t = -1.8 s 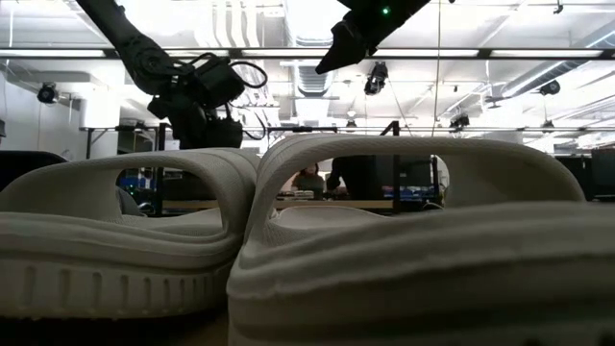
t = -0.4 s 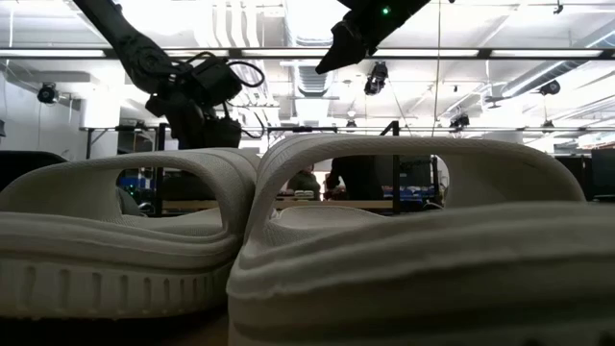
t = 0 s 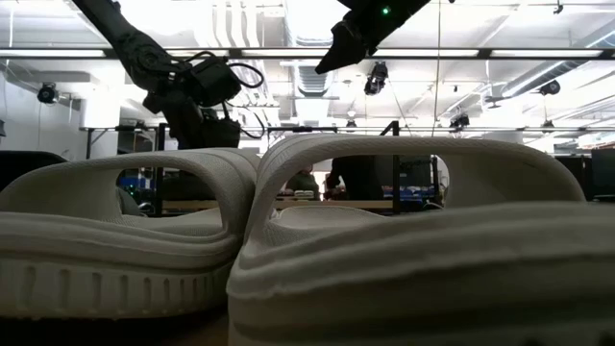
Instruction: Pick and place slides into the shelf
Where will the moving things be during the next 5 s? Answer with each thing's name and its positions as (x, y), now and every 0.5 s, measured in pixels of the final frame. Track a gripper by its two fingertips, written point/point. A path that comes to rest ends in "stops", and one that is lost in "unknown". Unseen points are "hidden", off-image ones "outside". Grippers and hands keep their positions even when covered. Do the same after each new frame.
robot's left gripper: (209, 165)/(208, 175) (210, 158)/(209, 168) (218, 157)/(217, 165) (229, 150)/(227, 157) (237, 121)/(234, 124) (232, 84)/(225, 85) (224, 58)/(217, 56) (225, 28)/(217, 23) outside outside outside
robot's right gripper: (317, 72)/(319, 70) (317, 72)/(319, 70) (317, 72)/(319, 70) (318, 73)/(320, 72) (319, 75)/(321, 73) (321, 82)/(323, 80) (331, 105)/(333, 104) (347, 126)/(350, 125) (350, 124)/(352, 123) (348, 120)/(351, 121) (348, 118)/(351, 119)

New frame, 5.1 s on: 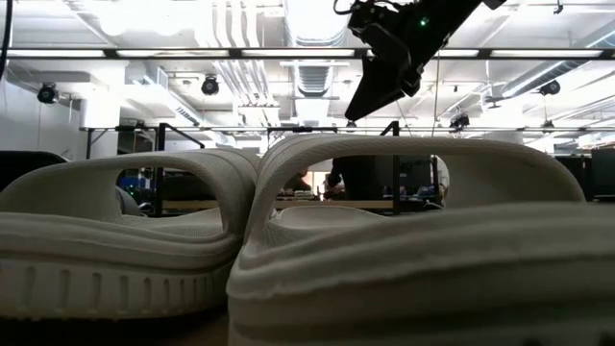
black slide sandal: (19, 187) (19, 187) (19, 187) (19, 187) (19, 187) (19, 187) (20, 186) (21, 184) (47, 138) (86, 78) (120, 43)
robot's left gripper: outside outside outside outside (4, 139)/outside (11, 154)/outside (34, 179)/(8, 204) (23, 192)/(18, 196) (30, 151)/(30, 152) (117, 65)/(117, 65) (162, 34)/(162, 34)
robot's right gripper: (348, 118)/(350, 119) (348, 118)/(350, 119) (348, 118)/(350, 119) (348, 118)/(350, 118) (348, 118)/(350, 119) (348, 118)/(350, 119) (348, 118)/(350, 119) (348, 118)/(350, 119) (348, 118)/(350, 119) (348, 118)/(351, 119) (308, 70)/(310, 74)

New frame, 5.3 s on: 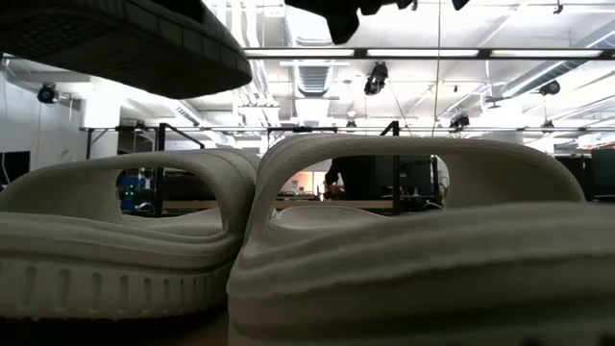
black slide sandal: (130, 40) (163, 48) (189, 52) (206, 53) (222, 54) (234, 57) (237, 59) (236, 58) (237, 57) (234, 58) (233, 62)
robot's left gripper: (179, 36)/(179, 36) (202, 44)/(202, 44) (217, 32)/(217, 32) (232, 20)/(232, 20) (232, 16)/(232, 16) (235, 34)/(235, 34) (236, 32)/(236, 32) (238, 30)/(238, 30) (238, 31)/(238, 31) (243, 29)/(243, 29) (249, 27)/(249, 27)
robot's right gripper: outside (287, 16)/(286, 20) (285, 3)/(282, 13) (284, 5)/(282, 18) (289, 3)/(290, 24) (291, 25)/(299, 48) (300, 38)/(306, 64) (282, 49)/(289, 75) (266, 43)/(273, 70) (266, 47)/(272, 69) (270, 65)/(272, 71)

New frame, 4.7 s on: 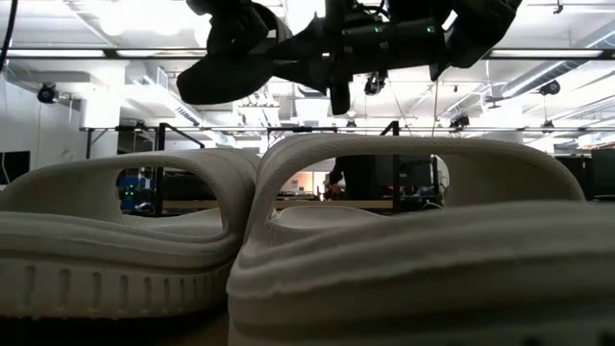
black slide sandal: (233, 60) (234, 64) (236, 65) (240, 70) (241, 66) (241, 65) (243, 66) (247, 66) (246, 65) (244, 55) (247, 48)
robot's right gripper: (268, 55)/(271, 66) (270, 66)/(272, 71) (272, 68)/(272, 68) (274, 72)/(274, 72) (274, 69)/(274, 69) (273, 68)/(273, 68) (274, 69)/(275, 72) (280, 54)/(286, 66) (287, 50)/(292, 73) (289, 48)/(294, 72) (280, 47)/(284, 74)

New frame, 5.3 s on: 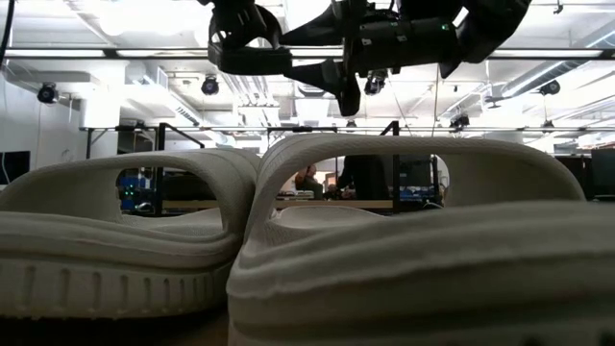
black slide sandal: (249, 44) (252, 42) (253, 44) (254, 46) (254, 42) (252, 30) (256, 35) (259, 42) (263, 49) (265, 54) (268, 58)
robot's left gripper: (249, 18)/(249, 19) (250, 20)/(250, 20) (252, 15)/(252, 15) (250, 10)/(251, 12) outside/(252, 14) outside outside/(254, 6) outside outside outside outside
robot's right gripper: (280, 42)/(284, 70) (280, 37)/(283, 66) (281, 52)/(283, 64) (282, 56)/(283, 62) (282, 53)/(283, 59) (282, 45)/(283, 50) (283, 49)/(285, 54) (288, 60)/(289, 64) (288, 63)/(289, 67) (290, 66)/(291, 70) (290, 70)/(292, 74)

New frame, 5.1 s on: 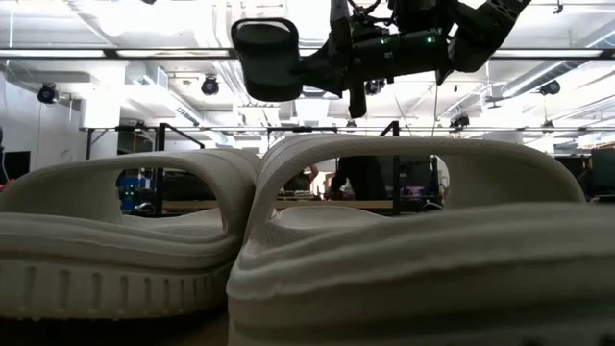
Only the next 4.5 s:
black slide sandal: (268, 60) (273, 82) (254, 110) (257, 132) (266, 151) (273, 168) (266, 173) (252, 170) (244, 168) (242, 167)
black metal shelf with wooden board: (279, 190) (279, 190) (279, 190) (279, 190) (279, 190) (279, 190) (277, 190) (268, 190) (260, 190) (260, 190)
black slide sandal: (195, 182) (195, 182) (195, 182) (195, 182) (195, 182) (195, 182) (194, 182) (186, 182) (178, 182) (178, 182)
robot's left gripper: outside outside (157, 1)/(157, 1) (183, 31)/(183, 31) (182, 28)/(182, 28) (179, 23)/(179, 23) (178, 22)/(178, 22) (178, 23)/(178, 23) (179, 27)/(179, 27) (194, 45)/(191, 47)
robot's right gripper: (292, 72)/(294, 76) (294, 90)/(295, 94) (263, 118)/(265, 122) (269, 135)/(271, 139) (280, 162)/(282, 165) (282, 161)/(284, 165) (281, 165)/(284, 168) (256, 166)/(258, 170) stops

